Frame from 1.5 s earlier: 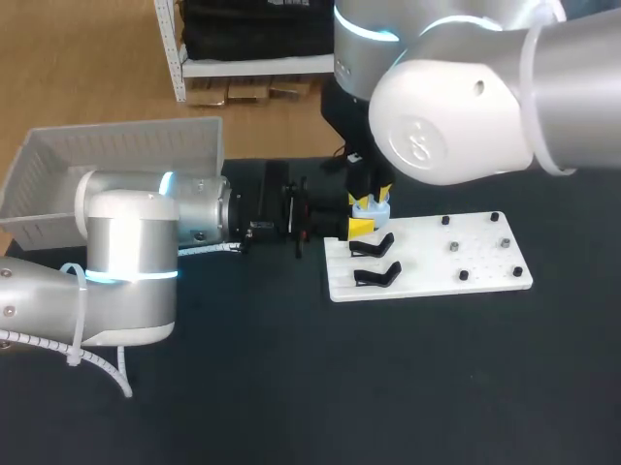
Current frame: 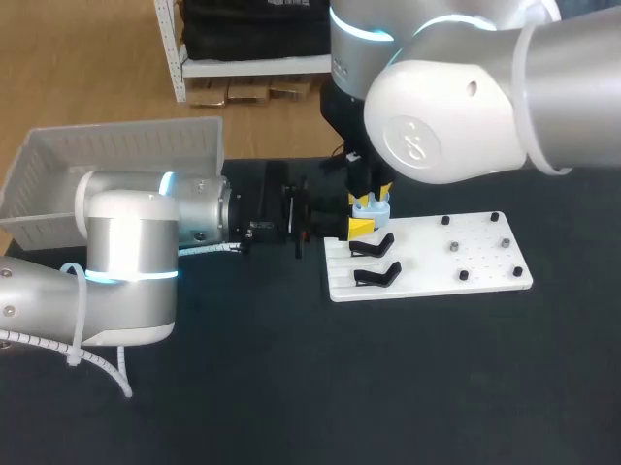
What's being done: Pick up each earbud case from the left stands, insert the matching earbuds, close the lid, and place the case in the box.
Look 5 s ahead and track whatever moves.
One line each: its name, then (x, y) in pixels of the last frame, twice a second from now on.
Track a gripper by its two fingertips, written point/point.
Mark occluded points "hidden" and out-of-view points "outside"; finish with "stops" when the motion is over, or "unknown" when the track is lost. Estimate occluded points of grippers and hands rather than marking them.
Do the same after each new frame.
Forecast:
light blue earbud case: (371, 211) (371, 211) (371, 211) (371, 211) (371, 211) (371, 211) (371, 211) (371, 211) (371, 211) (347, 204) (315, 195)
robot's left gripper: (372, 210)/(373, 222) (372, 210)/(373, 222) (372, 210)/(373, 222) (372, 210)/(373, 222) (372, 210)/(373, 222) (372, 211)/(372, 223) (373, 211)/(373, 222) (373, 210)/(373, 222) (373, 211)/(373, 222) (372, 210)/(373, 222) (315, 193)/(317, 204)
robot's right gripper: (366, 204)/(376, 199) (368, 206)/(378, 201) (367, 206)/(376, 201) (363, 206)/(372, 201) (364, 208)/(373, 203) (363, 209)/(372, 204) (348, 213)/(379, 198) (369, 173)/(426, 162) (373, 191)/(428, 180) (377, 183)/(434, 172) (409, 168)/(469, 163)

